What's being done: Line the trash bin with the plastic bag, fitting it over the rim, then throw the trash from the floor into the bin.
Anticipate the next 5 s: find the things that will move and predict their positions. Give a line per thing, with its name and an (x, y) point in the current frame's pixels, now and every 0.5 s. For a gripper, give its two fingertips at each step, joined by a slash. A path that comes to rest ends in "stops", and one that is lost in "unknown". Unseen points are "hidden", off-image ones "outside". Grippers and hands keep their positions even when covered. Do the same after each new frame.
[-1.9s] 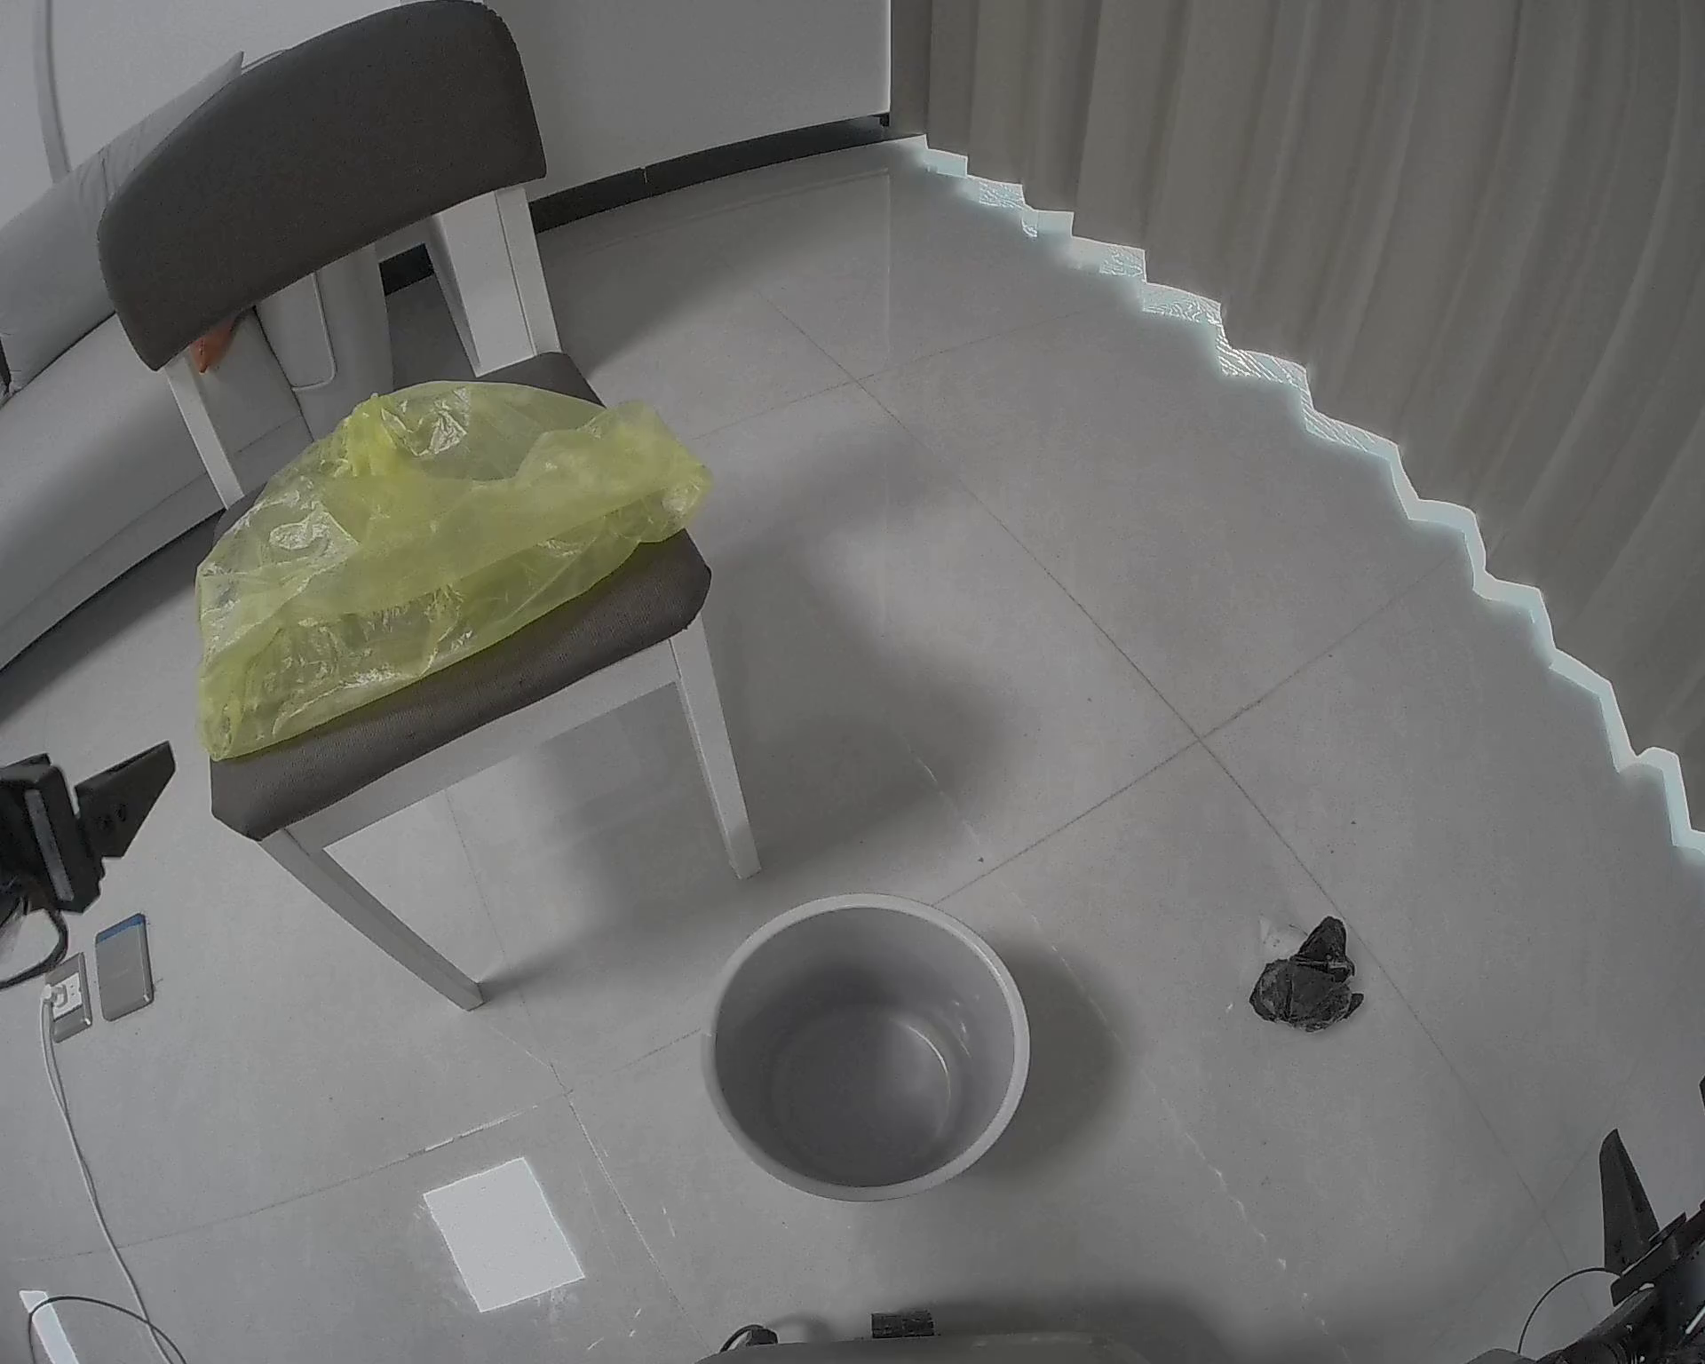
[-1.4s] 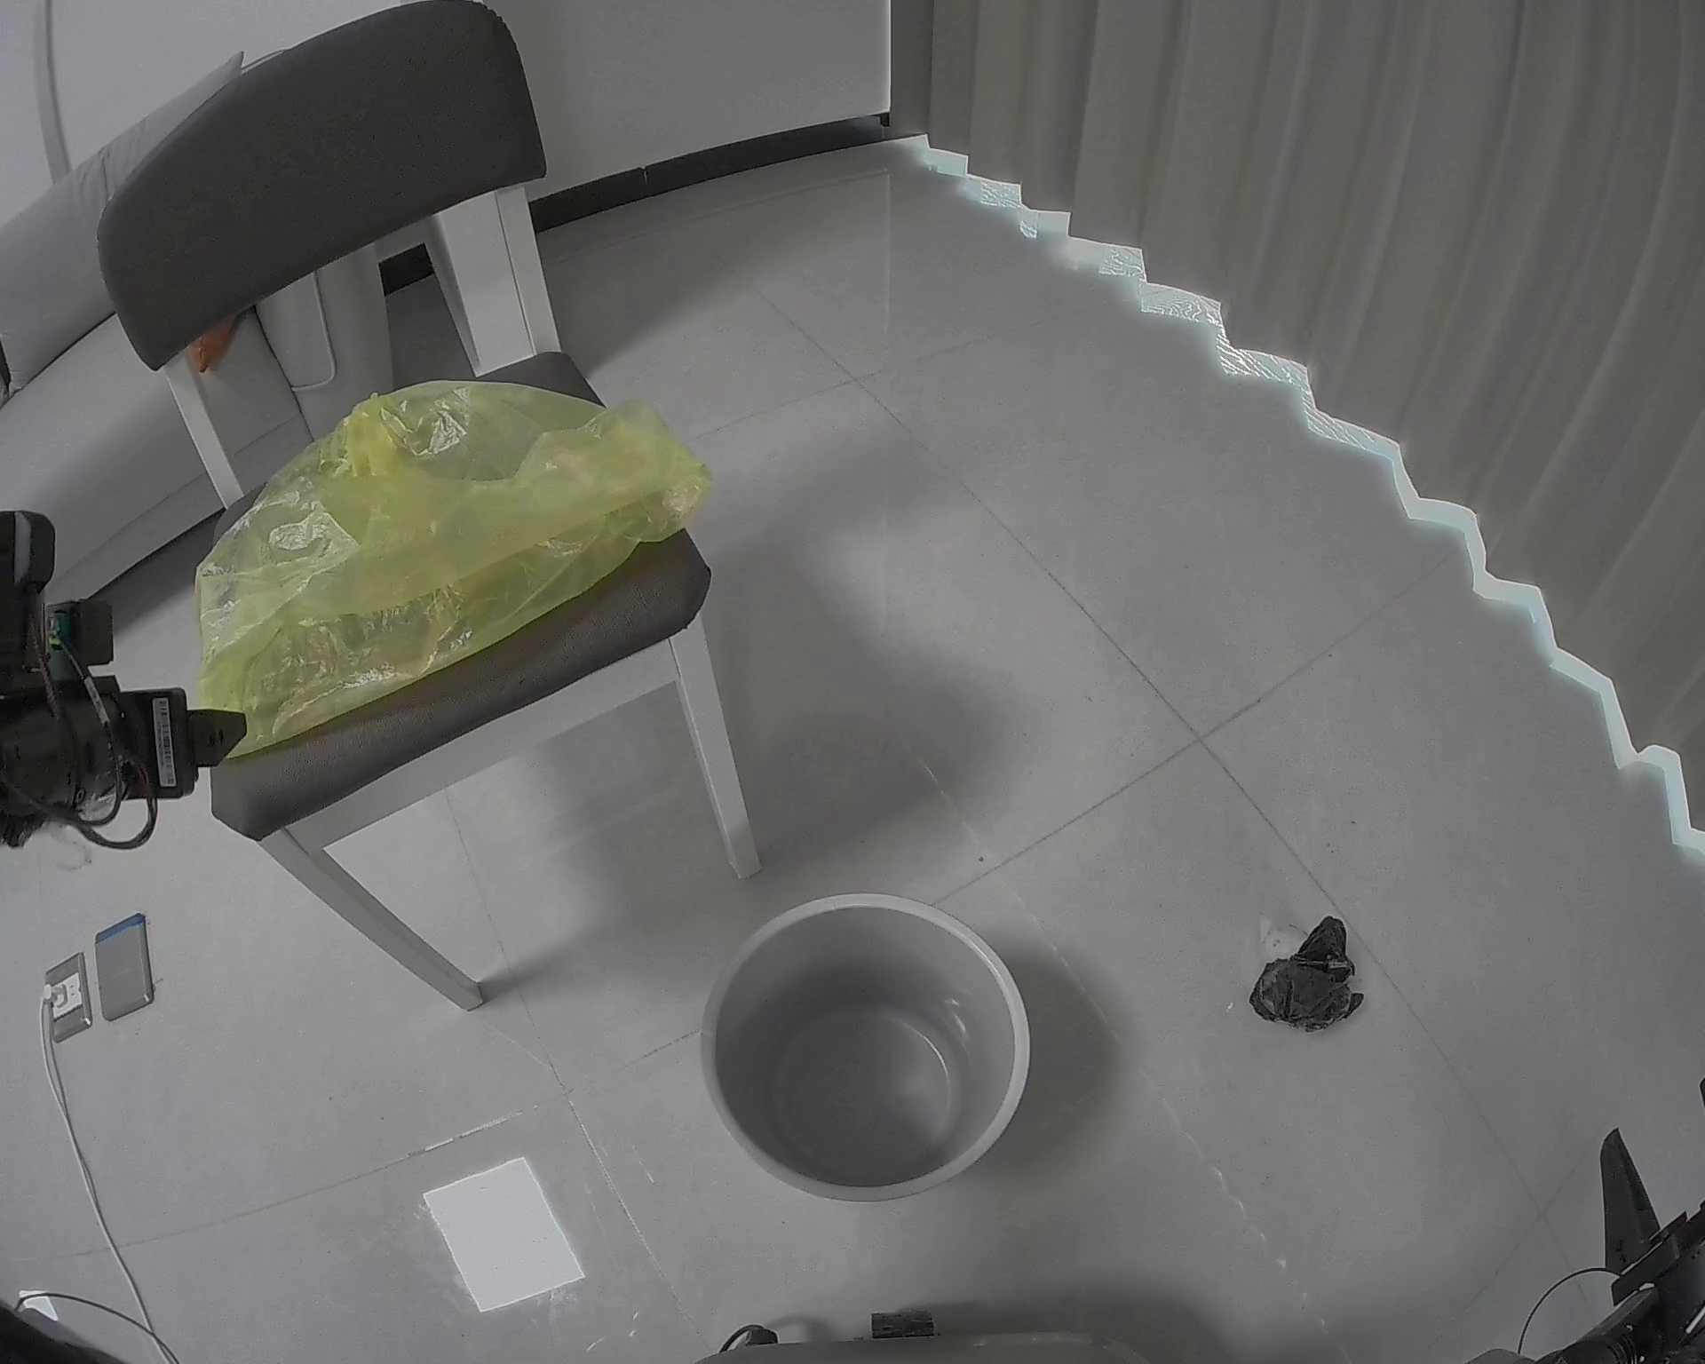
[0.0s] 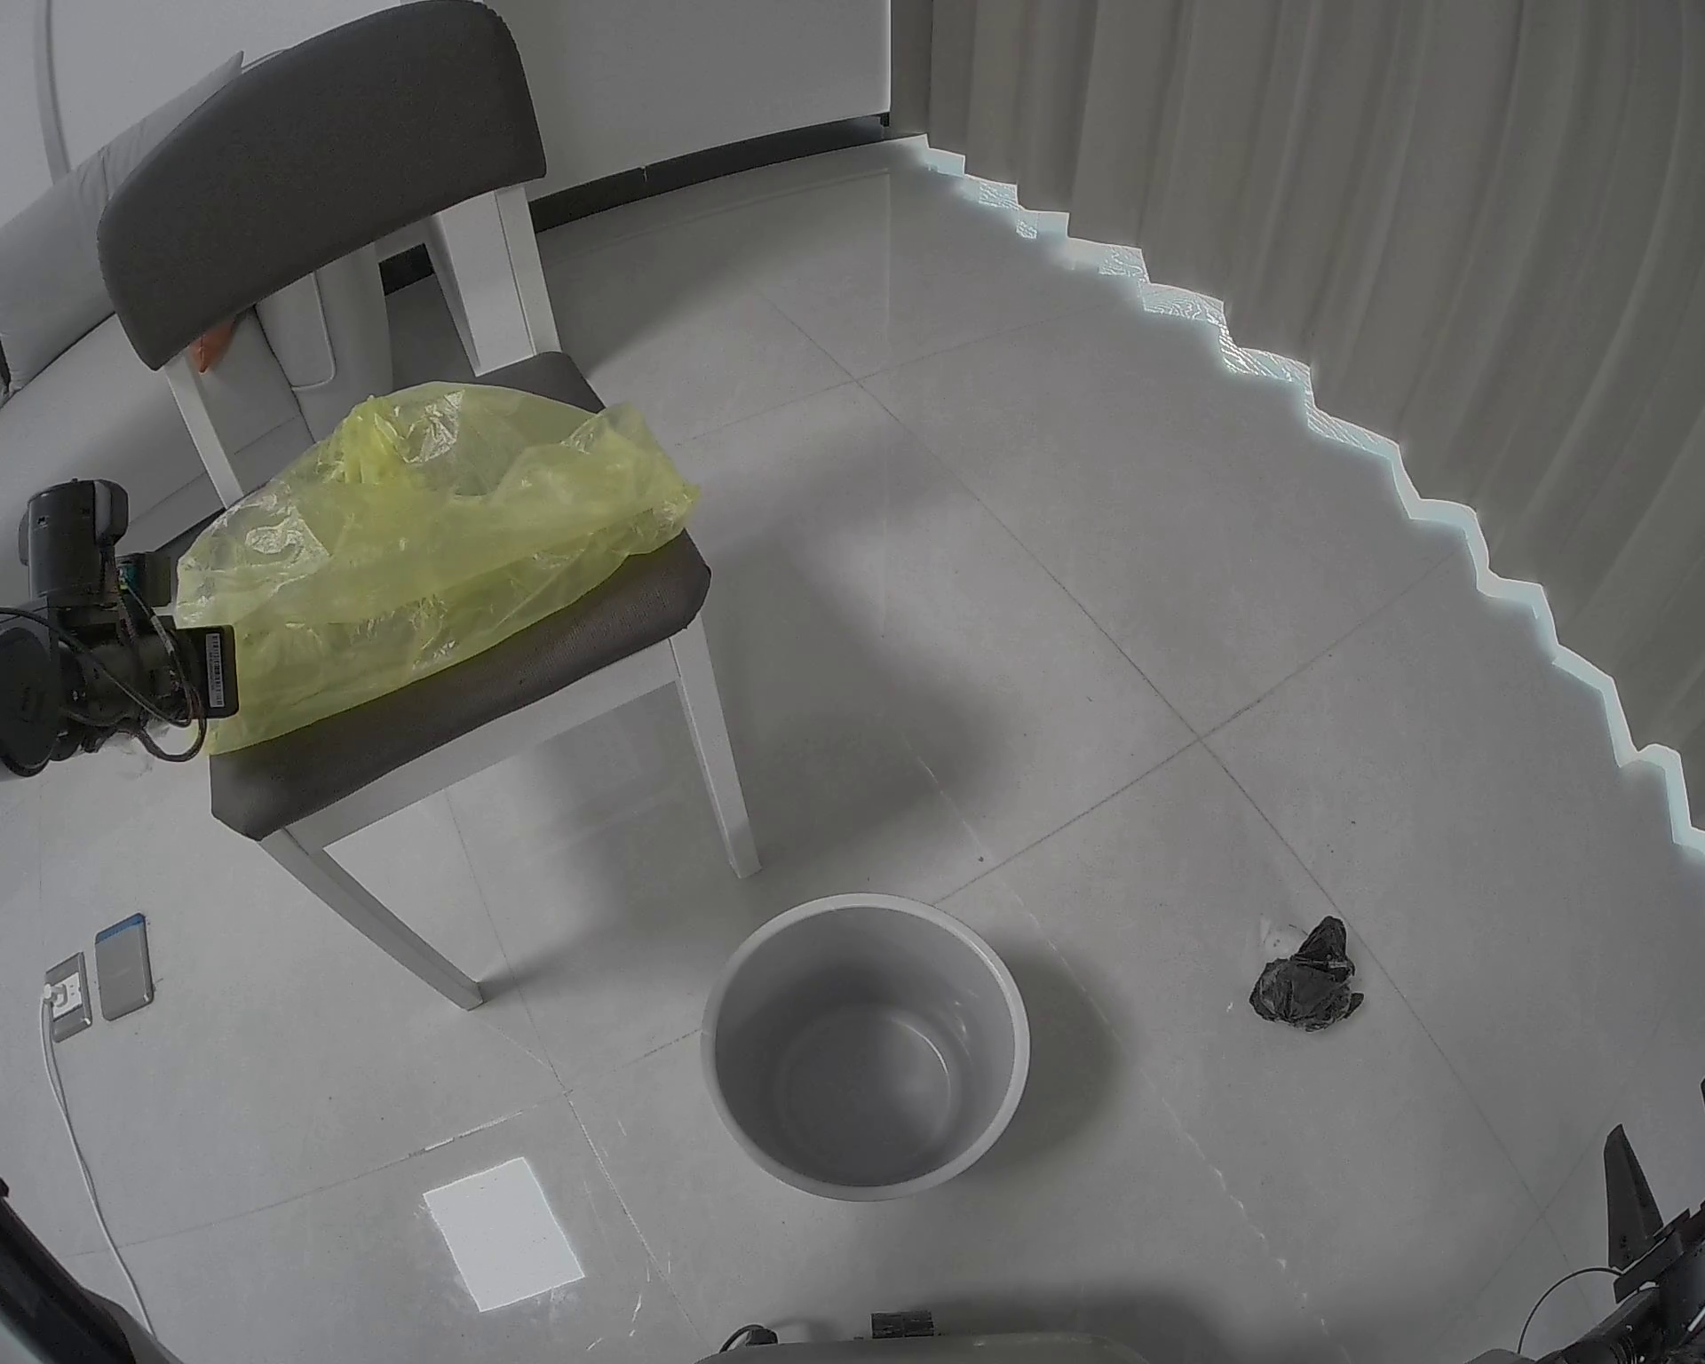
yellow plastic bag: (421, 551) (421, 538) (488, 456) (740, 455) (919, 493) (922, 547) (934, 549) (946, 551) (951, 554) (911, 613) (805, 730)
robot's left gripper: (218, 672)/(226, 672) (214, 565)/(220, 565) (304, 372)/(311, 373) (446, 177)/(453, 181) (596, 209)/(605, 215) (647, 156)/(658, 161) (665, 136)/(676, 140) (688, 150)/(699, 155) (693, 158)/(704, 162) (613, 315)/(624, 320) (462, 526)/(472, 529)
robot's right gripper: (1622, 1127)/outside (1639, 1111)/outside outside (1586, 634)/(1648, 601) (1485, 627)/(1554, 592) (1435, 912)/(1497, 800) (1403, 997)/(1467, 862) (1308, 1030)/(1388, 886) (1251, 912)/(1279, 875) (1266, 866)/(1271, 861) (1254, 873)/(1259, 869)

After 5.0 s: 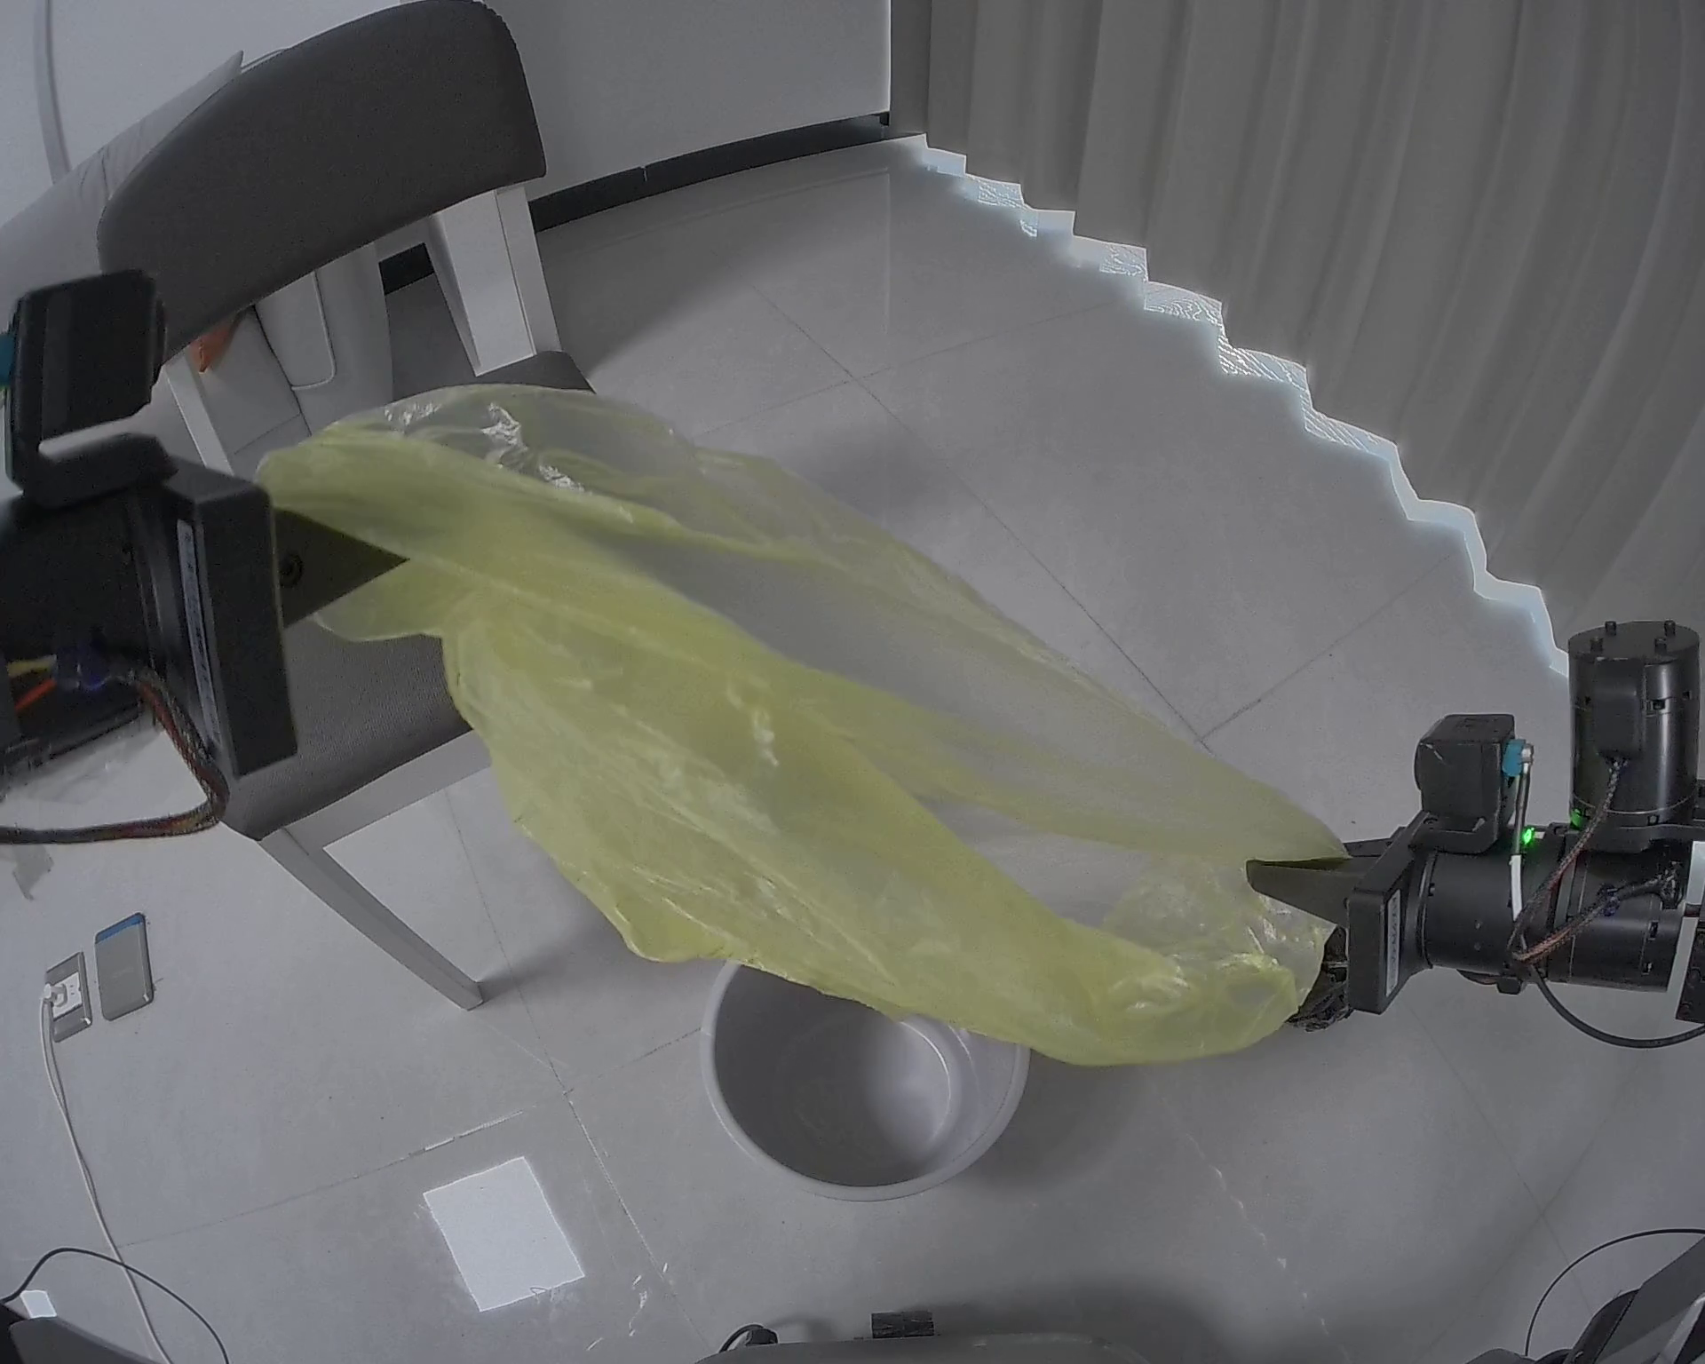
yellow plastic bag: (805, 730) (818, 828) (850, 926) (902, 1016) (921, 1069) (902, 1080) (896, 1088) (891, 1096) (887, 1103) (882, 1109) (878, 1115)
robot's left gripper: (462, 526)/(472, 529) (472, 657)/(481, 659) (565, 746)/(574, 746) (653, 887)/(662, 888) (655, 981)/(663, 981) (641, 991)/(648, 990) (636, 999)/(643, 999) (635, 1011)/(642, 1011) (648, 994)/(655, 994) (646, 1026)/(652, 1026) (625, 1057)/(632, 1057)
robot's right gripper: (1254, 873)/(1259, 869) (1232, 912)/(1238, 908) (1189, 941)/(1195, 937) (1211, 994)/(1216, 990) (1184, 1027)/(1189, 1024) (1153, 1038)/(1158, 1035) (1152, 1044)/(1156, 1040) (1141, 1048)/(1146, 1045) (1102, 1033)/(1107, 1030) (1094, 1045)/(1099, 1042) (1125, 1094)/(1130, 1091)

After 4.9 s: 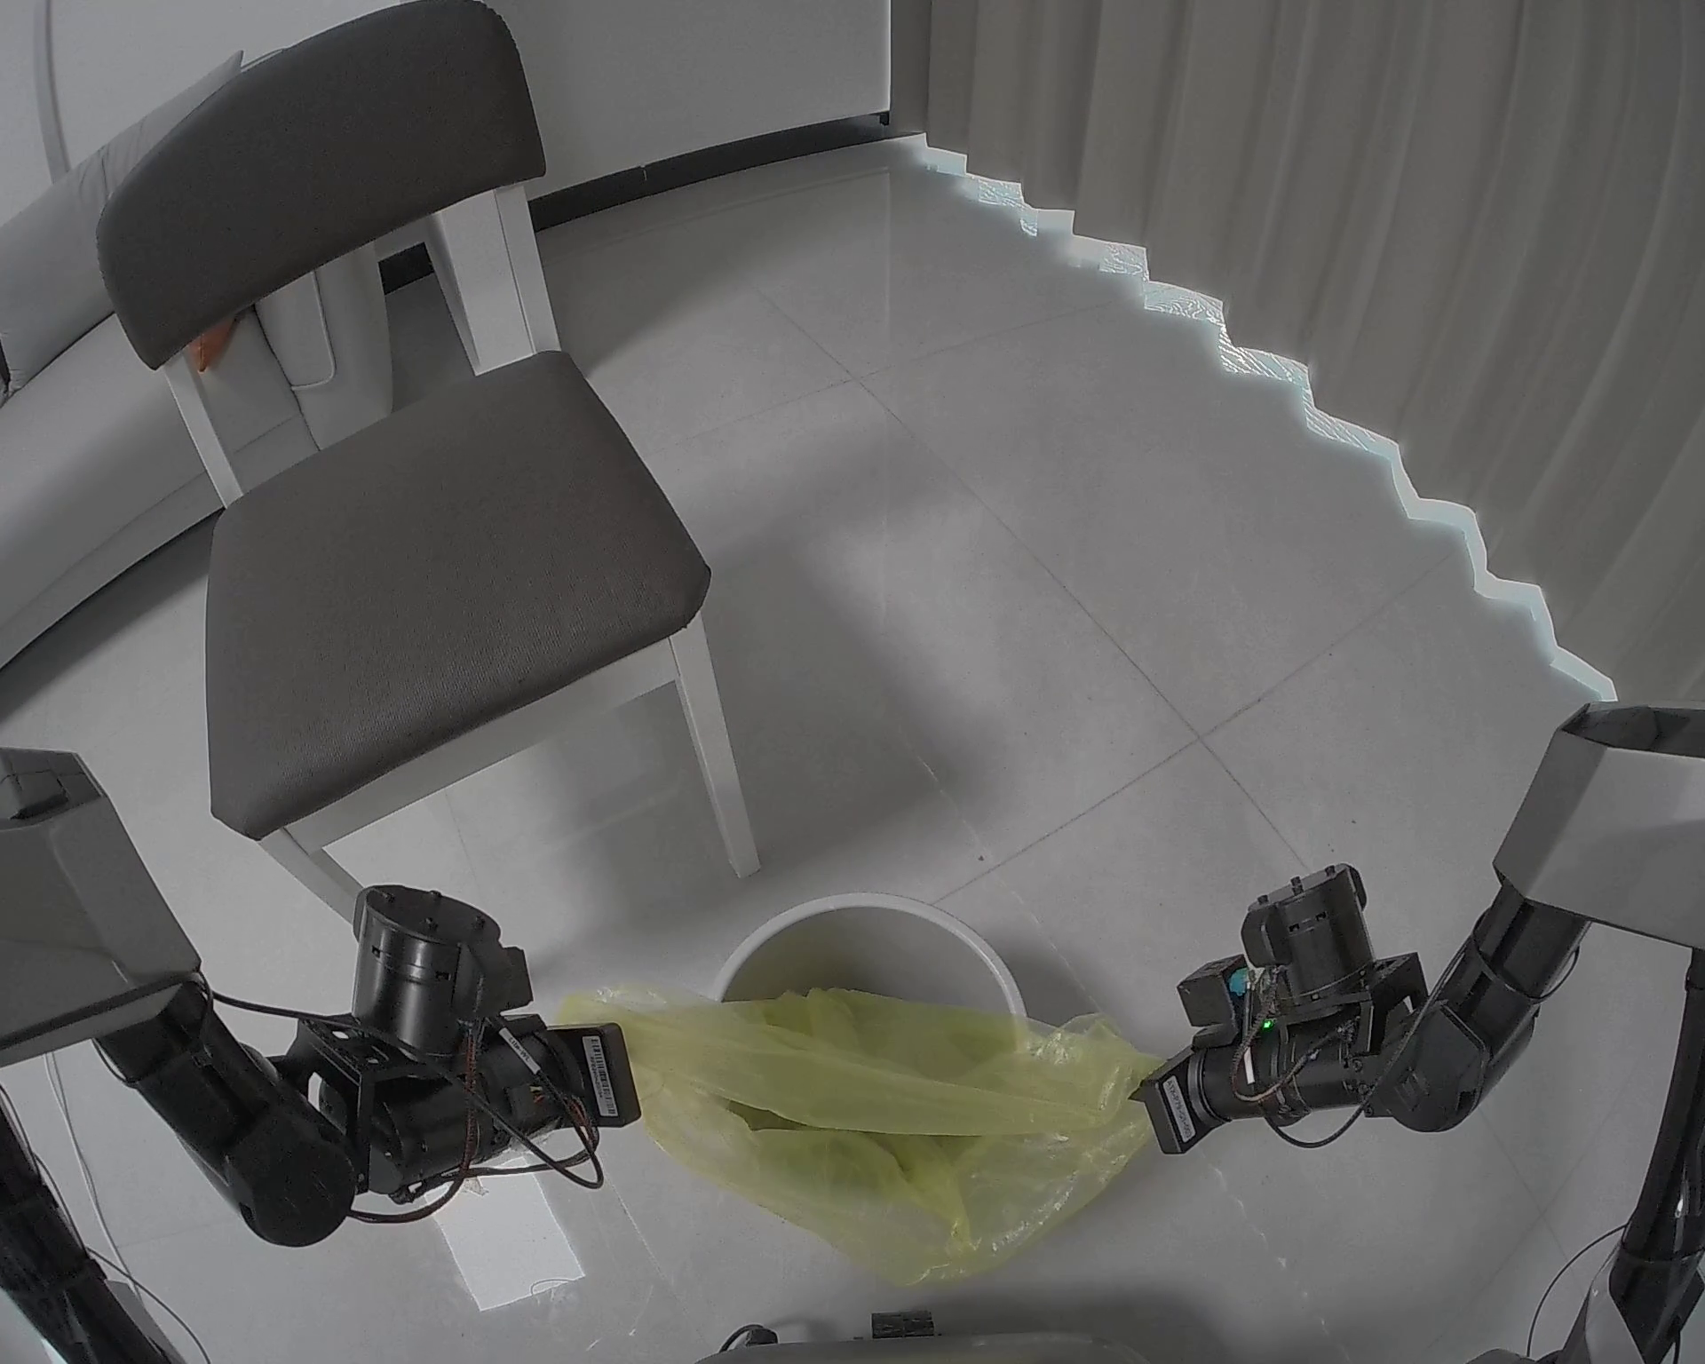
yellow plastic bag: (879, 1114) (874, 1119) (874, 1084) (874, 1122) (874, 1106) (878, 1100) (871, 1096) (863, 1092) (858, 1092) (860, 1088) (871, 1064)
robot's left gripper: (627, 1053)/(633, 1053) (638, 1044)/(644, 1044) (622, 1048)/(628, 1047) (605, 1104)/(611, 1104) (639, 1061)/(645, 1061) (637, 1057)/(643, 1057) (618, 1059)/(652, 1057) (577, 1069)/(694, 1066) (553, 1069)/(670, 1069) (540, 1076)/(657, 1076) (528, 1072)/(643, 1070)
robot's right gripper: (1123, 1088)/(1128, 1085) (1107, 1075)/(1111, 1073) (1112, 1034)/(1117, 1032) (1151, 1128)/(1155, 1125) (1120, 1081)/(1125, 1079) (1125, 1101)/(1213, 1045) (1043, 1135)/(1141, 1041) (973, 1171)/(1057, 1055) (928, 1118)/(1007, 1002) (894, 1095)/(970, 982) (936, 1007)/(940, 1001)

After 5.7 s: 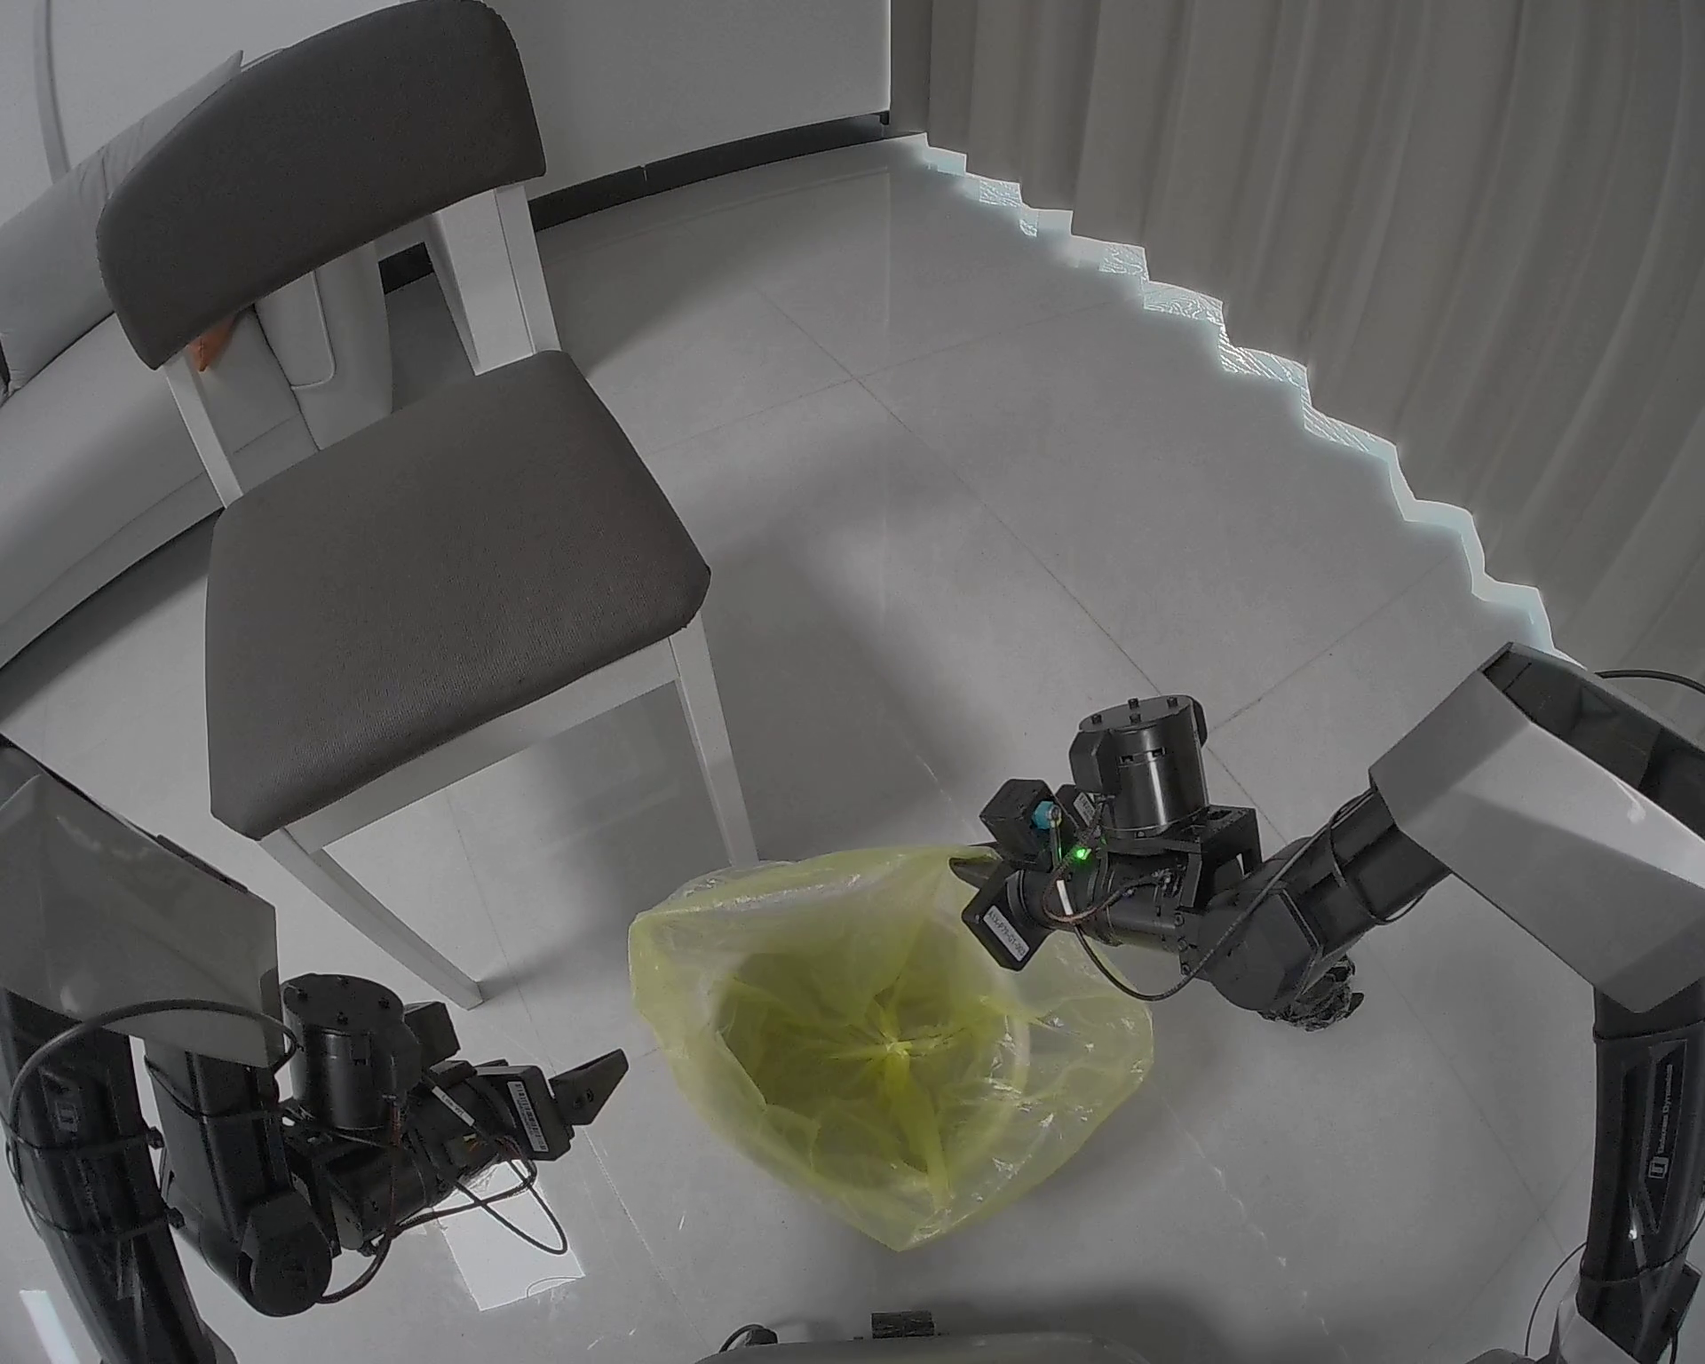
yellow plastic bag: (887, 1031) (890, 1015) (890, 1023) (881, 1038) (872, 1053) (863, 1068) stops
robot's left gripper: (510, 1075)/(624, 1072) (506, 1080)/(620, 1076) (506, 1080)/(619, 1075) (517, 1069)/(631, 1065) (572, 1058)/(686, 1063) (563, 1125)/(676, 1143) (527, 1122)/(639, 1144) (573, 1071)/(687, 1090) (572, 1150)/(681, 1200) (545, 1135)/(655, 1186) (549, 1113)/(661, 1164)
robot's right gripper: (956, 867)/(961, 862) (945, 852)/(949, 847) (938, 894)/(960, 872) (937, 902)/(1030, 816) (1046, 1026)/(1138, 931) (1077, 1089)/(1165, 990) (1059, 1084)/(1148, 981) (1016, 1076)/(1104, 976) (1049, 1147)/(1127, 1042) (1052, 1143)/(1133, 1028) (839, 1176)/(928, 1048)

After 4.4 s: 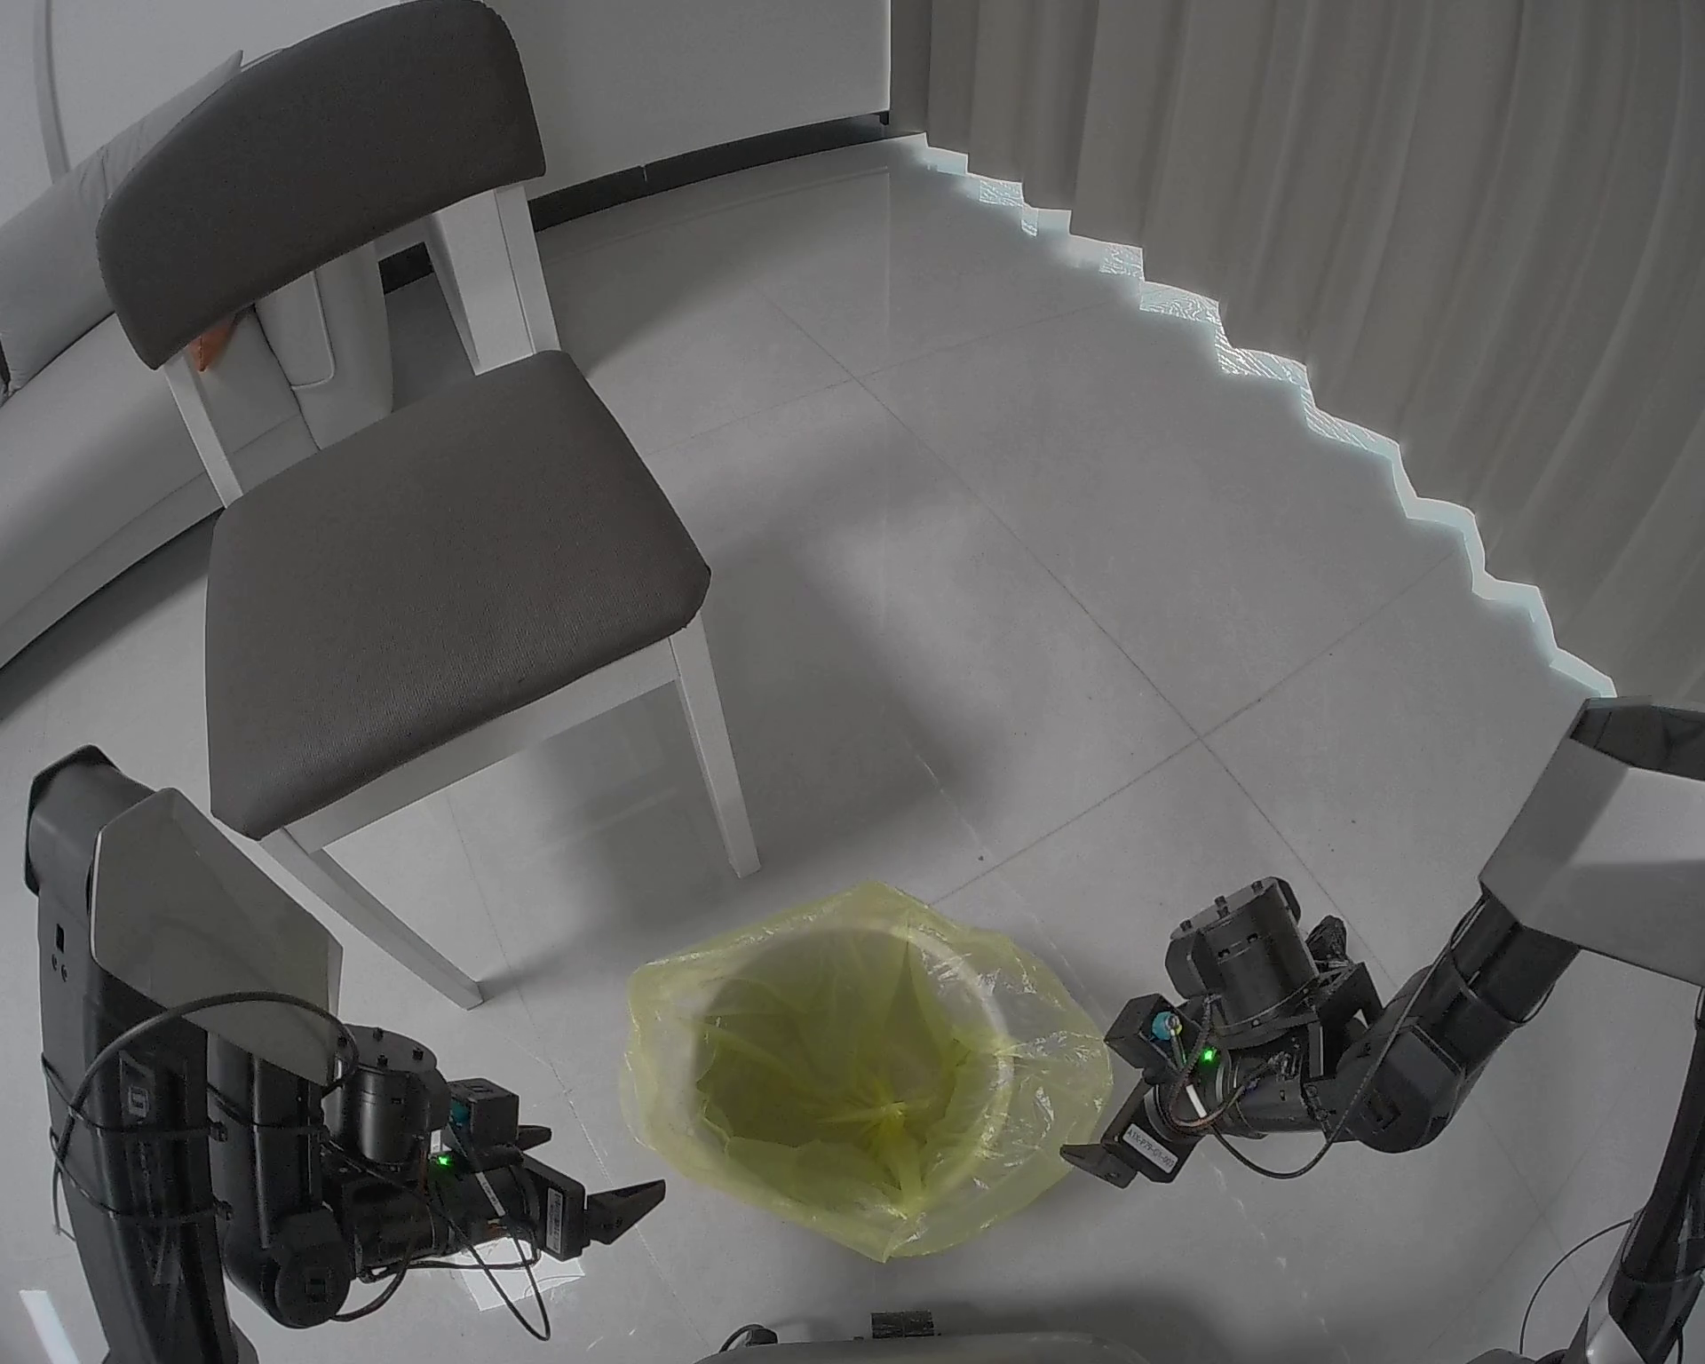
robot's left gripper: (553, 1145)/(662, 1200) (547, 1114)/(659, 1165) (547, 1102)/(660, 1154) (542, 1098)/(656, 1148) (537, 1094)/(650, 1142) (527, 1086)/(640, 1133) (526, 1086)/(639, 1133) (520, 1088)/(633, 1132) (516, 1087)/(628, 1130) (515, 1089)/(627, 1131) (529, 1075)/(640, 1114)
robot's right gripper: (1069, 1151)/(1149, 1039) (876, 1164)/(966, 1037) (768, 1220)/(845, 1098) (765, 1252)/(833, 1135) (803, 1197)/(806, 1191) (788, 1269)/(791, 1263) (781, 1264)/(783, 1259) (812, 1251)/(816, 1246) (819, 1295)/(822, 1289) (799, 1251)/(803, 1246) (775, 1277)/(853, 1173)

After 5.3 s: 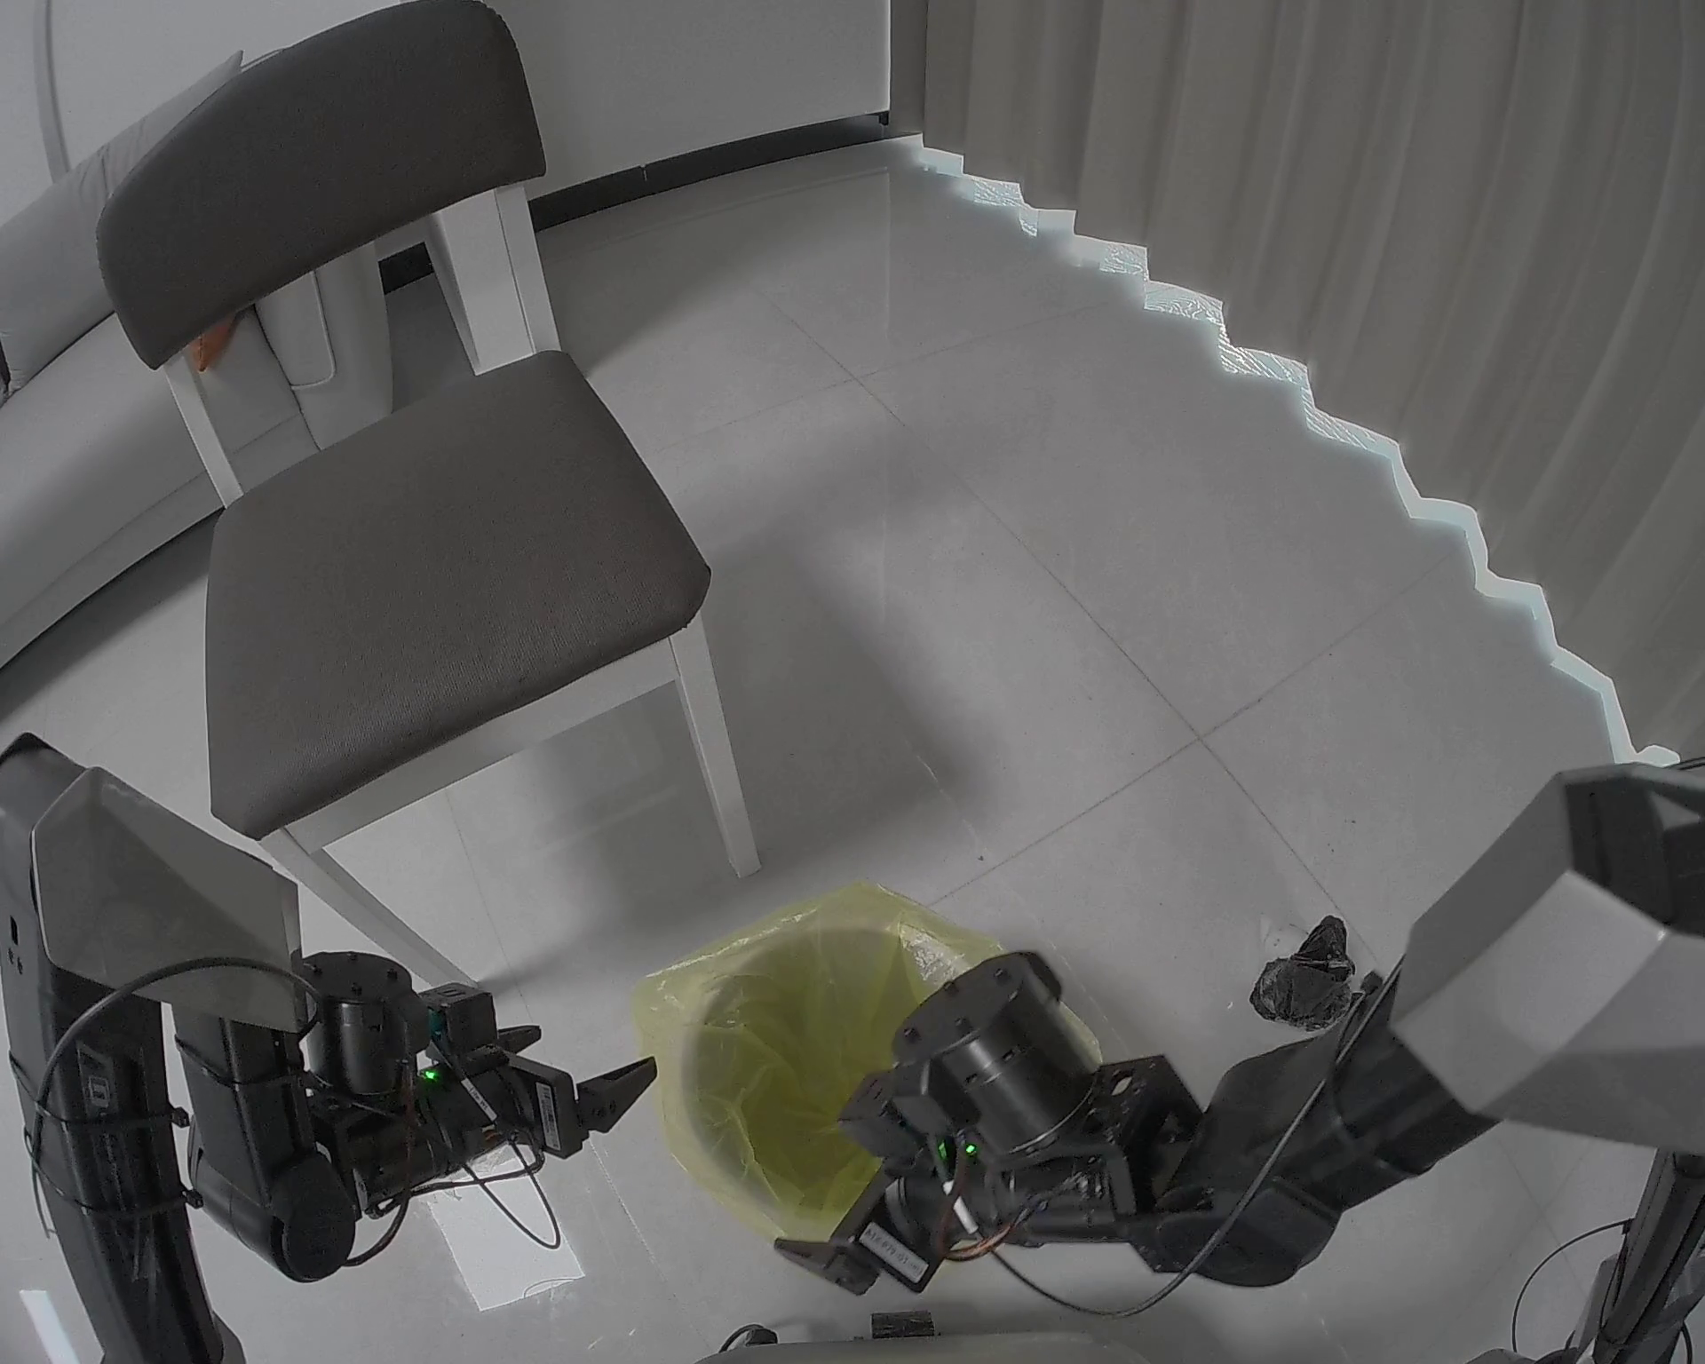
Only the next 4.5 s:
robot's left gripper: (542, 1043)/(652, 1079) (557, 985)/(662, 1013) (571, 974)/(673, 1001) (579, 972)/(678, 995) (596, 970)/(693, 993) (544, 982)/(648, 1006) (620, 1074)/(729, 1131) (587, 1094)/(683, 1172) (566, 1099)/(663, 1174) (555, 1057)/(662, 1112)
robot's right gripper: (784, 1244)/(879, 1122) (996, 1049)/(1091, 955) (1035, 1041)/(1125, 962) (1034, 1052)/(1119, 979) (1033, 1065)/(1117, 993) (1039, 1040)/(1128, 961) (1019, 1060)/(1109, 969) (1049, 1051)/(1139, 963) (1142, 1003)/(1234, 931) (1233, 958)/(1319, 900)

